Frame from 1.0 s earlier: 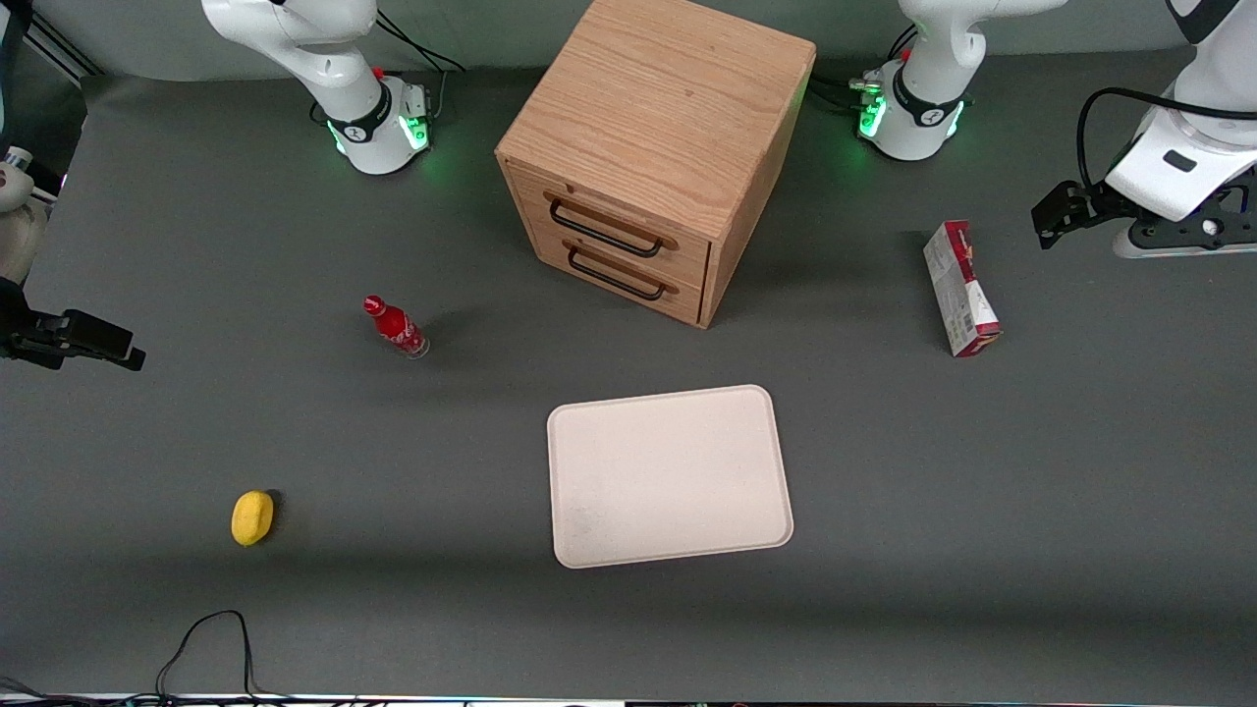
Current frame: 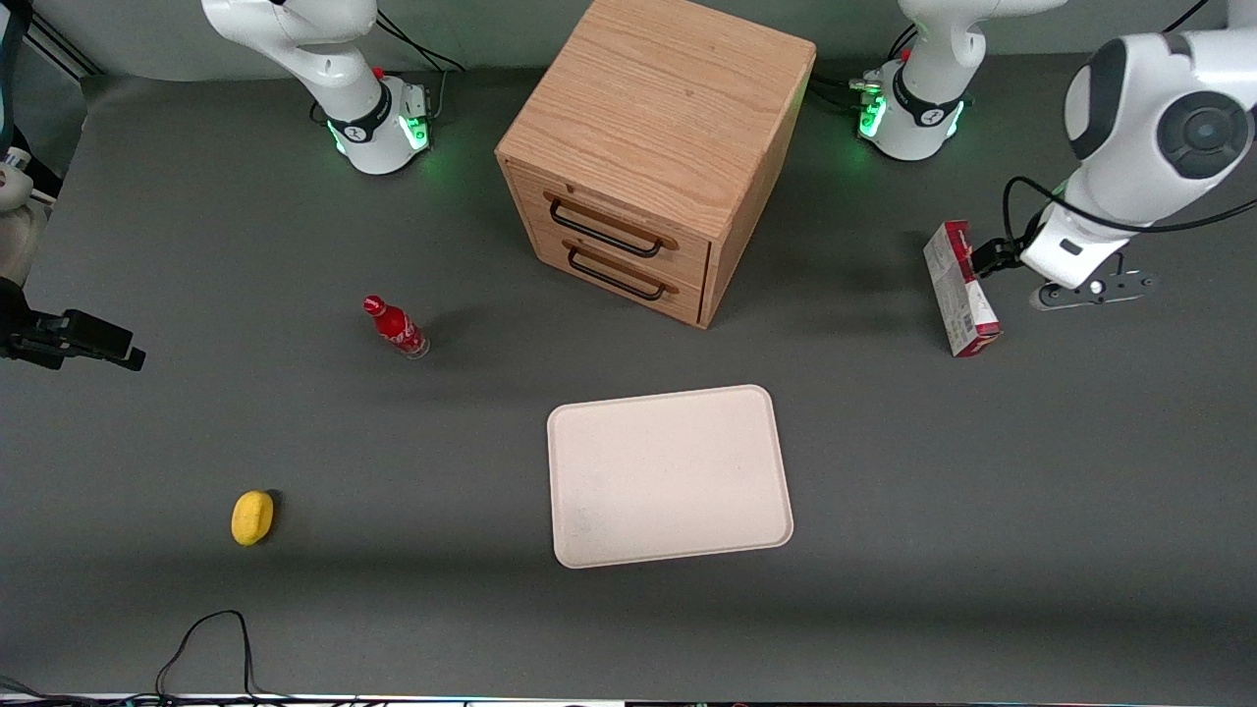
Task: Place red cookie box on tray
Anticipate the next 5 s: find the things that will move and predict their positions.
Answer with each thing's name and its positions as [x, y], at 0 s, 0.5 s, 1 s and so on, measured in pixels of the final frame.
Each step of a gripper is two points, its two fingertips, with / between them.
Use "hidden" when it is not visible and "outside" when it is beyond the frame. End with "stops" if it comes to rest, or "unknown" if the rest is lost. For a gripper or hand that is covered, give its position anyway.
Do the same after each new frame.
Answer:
red cookie box: [962, 289] [964, 289] [966, 290] [968, 291] [990, 297] [925, 339] [799, 386] [760, 433] [750, 452] stops
gripper: [984, 272]/[1048, 262] [945, 284]/[998, 276] [940, 288]/[979, 281] [962, 287]/[964, 286] [993, 295]/[996, 295] [927, 333]/[929, 333] [789, 391]/[792, 391] [744, 442]/[746, 441] [744, 450]/[747, 449] [746, 464]/[784, 455] [870, 377]/[941, 362]

